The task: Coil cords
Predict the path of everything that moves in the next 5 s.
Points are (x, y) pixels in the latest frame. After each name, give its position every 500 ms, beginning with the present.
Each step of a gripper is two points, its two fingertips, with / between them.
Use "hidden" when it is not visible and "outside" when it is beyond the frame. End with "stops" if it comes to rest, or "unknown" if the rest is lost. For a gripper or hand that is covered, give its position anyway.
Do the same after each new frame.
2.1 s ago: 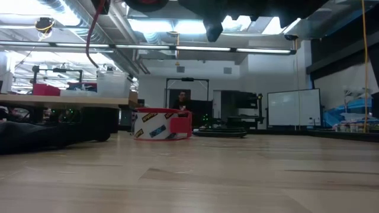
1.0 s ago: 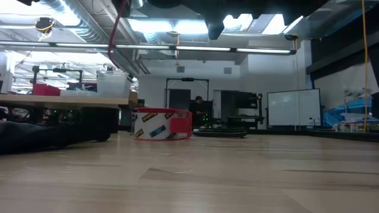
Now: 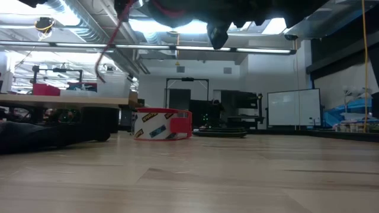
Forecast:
black cord spool: (172, 7) (181, 24) (186, 36) (185, 39) (184, 42) (189, 45) (201, 49) (210, 54) (201, 62) (186, 46) (192, 41)
red cord: (111, 39) (132, 57) (146, 64) (152, 53) (158, 42) (157, 41) (148, 56) (147, 60) (169, 36) (166, 50) (155, 60)
robot's left gripper: outside (150, 43)/(152, 36) (150, 49)/(152, 44) (154, 52)/(155, 49) (164, 27)/(164, 27) (181, 13)/(181, 12) (181, 52)/(181, 52) (148, 61)/(148, 61) outside (184, 21)/(184, 21) (161, 58)/(161, 58)
robot's right gripper: (185, 11)/(185, 12) (196, 37)/(196, 37) (197, 38)/(197, 38) (194, 32)/(194, 32) (197, 46)/(197, 46) (193, 34)/(193, 34) (197, 30)/(197, 31) (227, 57)/(227, 57) (209, 63)/(209, 63) (196, 47)/(196, 47) (196, 32)/(196, 32)

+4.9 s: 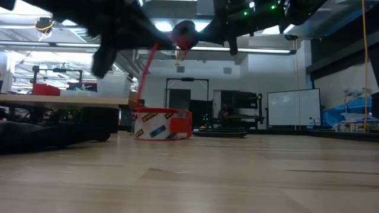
black cord spool: (185, 36) (218, 61) (227, 81) (208, 88) (205, 89) (203, 89) (207, 76) (243, 55) (239, 100) (209, 98) (200, 80)
red cord: (154, 62) (158, 56) (170, 44) (182, 32) (172, 36) (153, 37) (146, 61) (153, 66) (168, 65) (195, 40) (180, 63)
robot's left gripper: (170, 48)/(170, 48) (142, 61)/(142, 61) (158, 10)/(158, 10) outside outside outside (139, 23)/(139, 23) (139, 26)/(139, 26) (155, 24)/(155, 24) outside outside
robot's right gripper: (196, 35)/(196, 35) (222, 51)/(222, 51) (237, 81)/(237, 81) (211, 81)/(211, 81) (215, 85)/(215, 85) (213, 86)/(213, 86) (209, 79)/(209, 79) (246, 54)/(246, 54) (247, 106)/(247, 106) (215, 97)/(215, 97) (205, 83)/(205, 83)

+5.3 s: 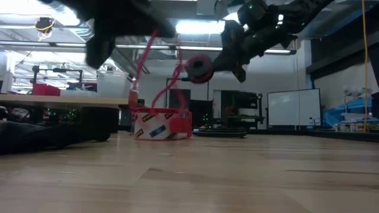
black cord spool: (199, 69) (227, 49) (271, 46) (297, 25) (292, 18) (286, 35) (279, 46) (275, 15) (276, 8) hidden hidden
red cord: (163, 84) (159, 98) (172, 92) (180, 86) (178, 86) (176, 89) (192, 133) (196, 127) (217, 115) (254, 85) (272, 76)
robot's left gripper: (172, 35)/(172, 35) (148, 66)/(148, 66) (155, 70)/(155, 70) (148, 78)/(148, 78) (134, 82)/(134, 82) (123, 91)/(128, 85) (134, 79)/(139, 64) (199, 41)/(205, 32) (216, 31)/(220, 21) (215, 28)/(220, 17) (215, 33)/(219, 24)
robot's right gripper: (208, 68)/(208, 68) (231, 44)/(231, 44) (270, 53)/(270, 53) (295, 30)/(294, 30) (297, 13)/(297, 13) (291, 38)/(291, 38) (283, 59)/(283, 59) (278, 19)/(277, 19) (278, 8)/(278, 9) outside outside

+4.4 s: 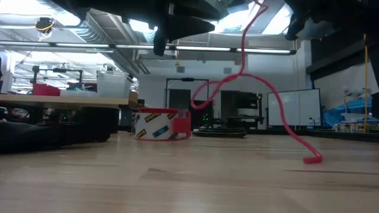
red cord: (250, 86) (269, 78) (287, 69) (286, 77) (286, 84) (287, 80) (291, 71) (300, 78) (293, 88) (285, 98) (275, 105)
robot's left gripper: (215, 28)/(220, 17) (215, 32)/(219, 23) (224, 31)/(229, 22) (268, 52)/(276, 43) (283, 50)/(291, 40) (279, 55)/(287, 45) (281, 50)/(288, 39) (290, 53)/(299, 41) (294, 48)/(296, 45) (299, 72)/(299, 72) (269, 126)/(269, 125)

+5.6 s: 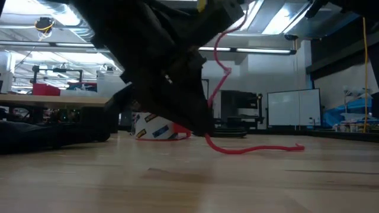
red cord: (236, 101) (240, 100) (239, 99) (235, 99) (217, 105) (216, 103) (216, 103) (217, 100) (219, 97) (221, 99) (223, 105)
robot's left gripper: (207, 134)/(210, 133) (206, 147)/(220, 142) (170, 162)/(182, 159) (150, 87)/(158, 85) (210, 44)/(218, 42) (216, 23)/(224, 17) (215, 29)/(222, 26) (164, 45)/(167, 39) (208, 34)/(212, 28) (220, 43)/(225, 38) (219, 48)/(223, 43)
robot's right gripper: outside outside outside outside outside (252, 2)/(252, 2) outside outside (251, 7)/(251, 8) (251, 8)/(251, 8) (252, 2)/(252, 3)

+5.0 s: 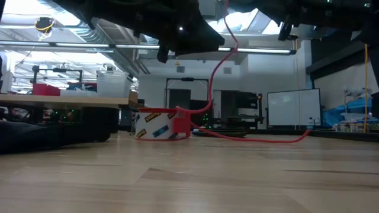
black cord spool: (243, 1) (239, 0) (236, 0) (234, 0) (231, 1) (222, 11) (213, 31) (213, 46) (215, 49) (222, 33) (228, 14)
red cord: (223, 105) (222, 103) (221, 102) (220, 101) (221, 98) (229, 93) (236, 80) (232, 83) (213, 89) (195, 95) (188, 95)
robot's left gripper: (219, 48)/(223, 43) (222, 42)/(227, 38) (221, 47)/(226, 44) (216, 56)/(221, 53) (219, 54)/(219, 53) (238, 32)/(238, 32) (241, 25)/(241, 24) (236, 25)/(236, 24) (211, 25)/(211, 25) (185, 40)/(185, 40) (188, 34)/(188, 34)
robot's right gripper: (252, 2)/(252, 3) outside outside outside outside (233, 18)/(233, 18) (221, 34)/(221, 34) (224, 52)/(224, 53) (224, 55)/(224, 55) (231, 37)/(231, 38) (238, 7)/(238, 7)

